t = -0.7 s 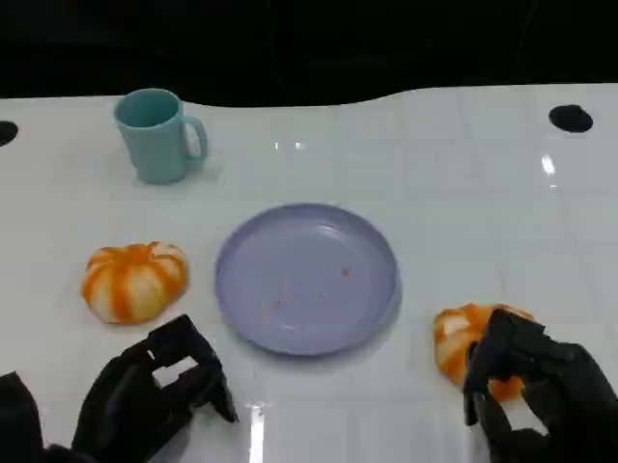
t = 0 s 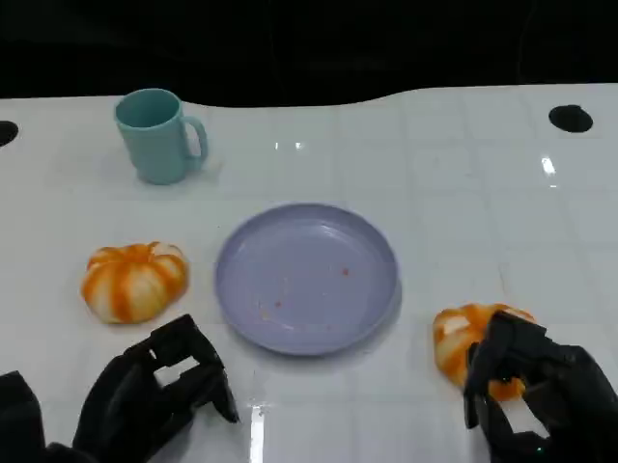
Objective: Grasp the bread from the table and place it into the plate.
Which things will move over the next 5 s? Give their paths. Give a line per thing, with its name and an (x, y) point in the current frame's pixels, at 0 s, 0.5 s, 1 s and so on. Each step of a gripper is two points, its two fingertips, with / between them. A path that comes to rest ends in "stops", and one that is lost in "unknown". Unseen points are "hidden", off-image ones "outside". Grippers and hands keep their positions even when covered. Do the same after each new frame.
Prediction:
orange striped bread roll: (486, 352) (486, 352) (486, 352) (485, 351) (484, 350) (482, 349) (483, 338) (484, 322) (461, 302) (402, 277) (343, 251)
right gripper: (479, 398)/(470, 426) (473, 406)/(451, 375) (466, 413)/(432, 323) (469, 413)/(426, 302) (478, 410)/(429, 301) (487, 406)/(432, 300) (492, 390)/(441, 301) (495, 366)/(454, 303) (474, 343)/(439, 295) (414, 320)/(381, 270) (355, 297)/(323, 246)

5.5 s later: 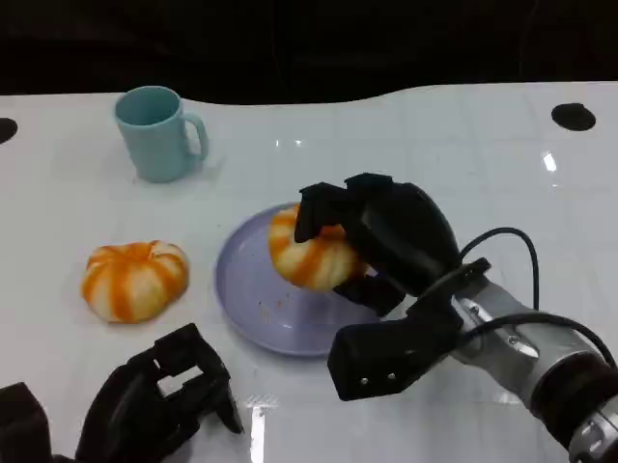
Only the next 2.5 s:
orange striped bread roll: (320, 246) (302, 273) (285, 305) stops
left gripper: (226, 402)/(240, 431) (228, 403)/(243, 432) (231, 403)/(246, 432) (234, 403)/(248, 432) stops
right gripper: (334, 288)/(297, 240) (328, 299)/(287, 230) (334, 320)/(297, 233) (370, 340)/(335, 267) (421, 354)/(393, 335) (455, 391)/(433, 387)

